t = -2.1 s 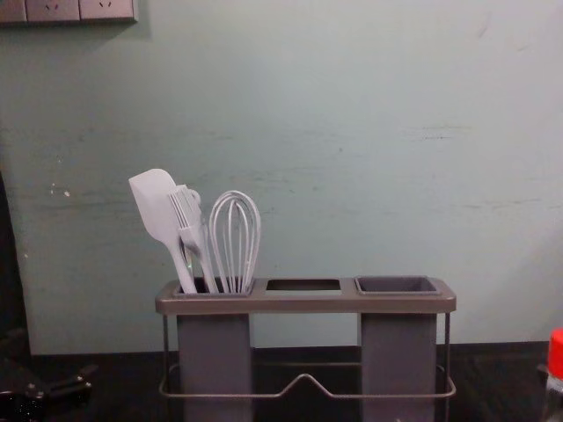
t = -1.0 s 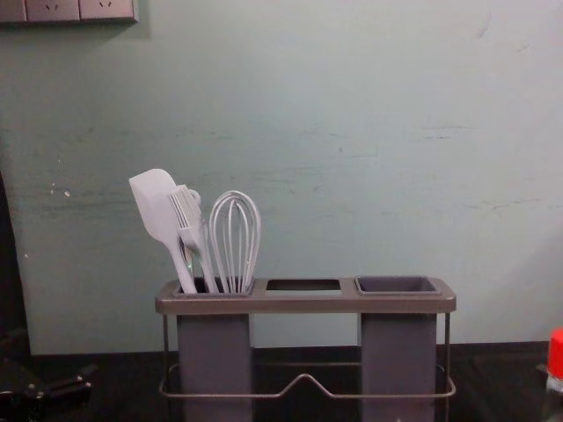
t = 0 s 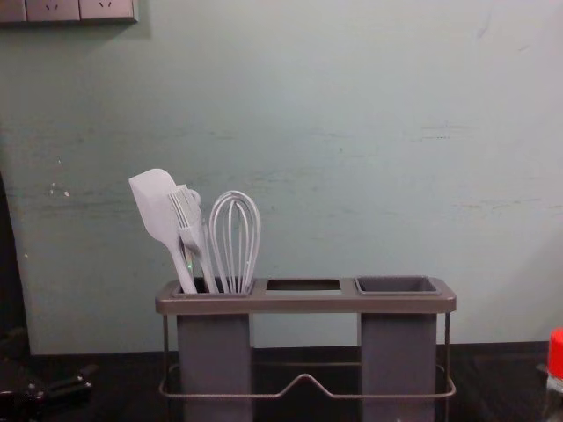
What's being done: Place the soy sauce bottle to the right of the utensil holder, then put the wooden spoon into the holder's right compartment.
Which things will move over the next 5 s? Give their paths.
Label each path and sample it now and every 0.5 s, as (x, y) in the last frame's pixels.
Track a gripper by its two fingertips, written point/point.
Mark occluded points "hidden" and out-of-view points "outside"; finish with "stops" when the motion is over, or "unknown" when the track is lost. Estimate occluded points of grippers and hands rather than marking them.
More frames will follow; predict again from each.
right gripper: (540, 371)/(561, 347) (540, 371)/(561, 347) (540, 371)/(561, 347) outside outside outside outside outside (507, 366)/(561, 354) (513, 362)/(561, 349) (525, 354)/(559, 339)

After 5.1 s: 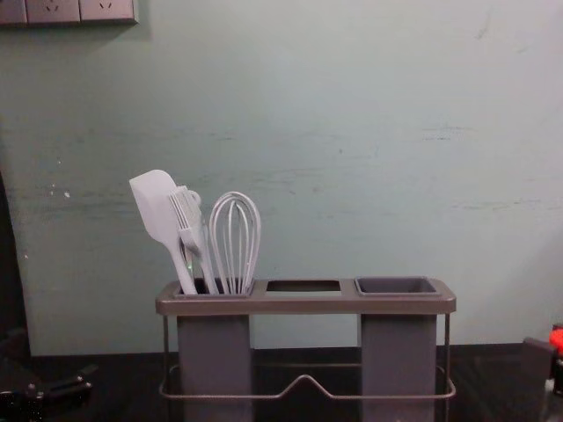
soy sauce bottle with red cap: (560, 391) (555, 382) (550, 374) (529, 362) (510, 355) (499, 355) (493, 360) (488, 365) stops
right gripper: (528, 353)/(559, 337) (525, 325)/(556, 312) (523, 297)/(553, 286) (501, 280)/(531, 271) (483, 273)/(513, 266) (473, 270)/(505, 264) (472, 259)/(512, 252) (471, 248)/(520, 240) (488, 254)/(552, 237) (492, 382)/(561, 370) outside

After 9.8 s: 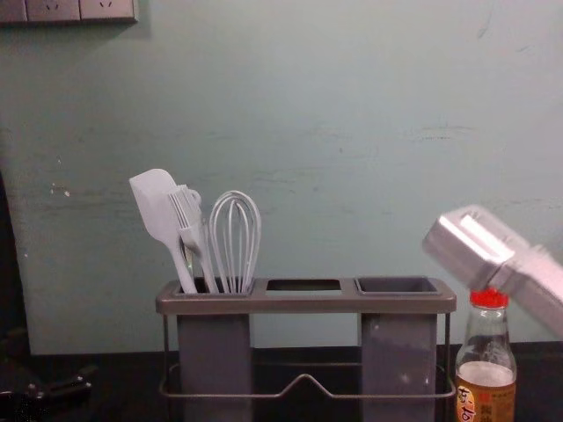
wooden spoon: hidden (447, 409) (525, 309) (549, 243) (550, 229) (495, 225) (435, 166) (406, 138) (396, 147) (391, 163) (385, 180)
right gripper: outside (391, 420)/(462, 378) (450, 286)/(523, 255) (489, 233)/(555, 214) (490, 216)/(557, 198) (421, 161)/(496, 148) (362, 95)/(437, 83) (343, 73)/(412, 62) (337, 83)/(405, 72) (334, 99)/(402, 89) (331, 115)/(398, 106)

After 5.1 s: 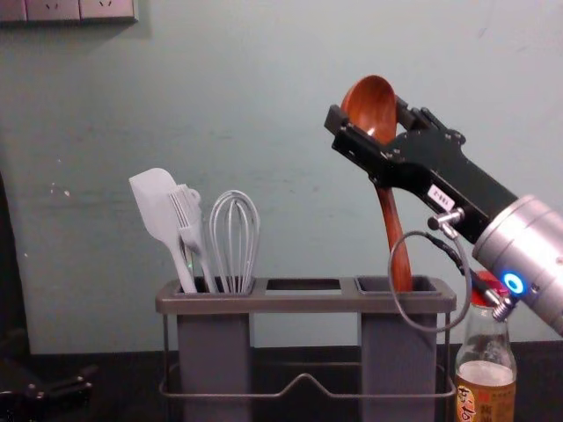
wooden spoon: (384, 183) (391, 227) (395, 249) (376, 288) stops
right gripper: (331, 118)/(398, 109) (340, 162)/(406, 153) (344, 185)/(410, 175) (346, 154)/(413, 141) (371, 160)/(442, 143) (395, 166)/(471, 145) outside outside outside (532, 307)/(561, 291) (529, 329)/(561, 312)

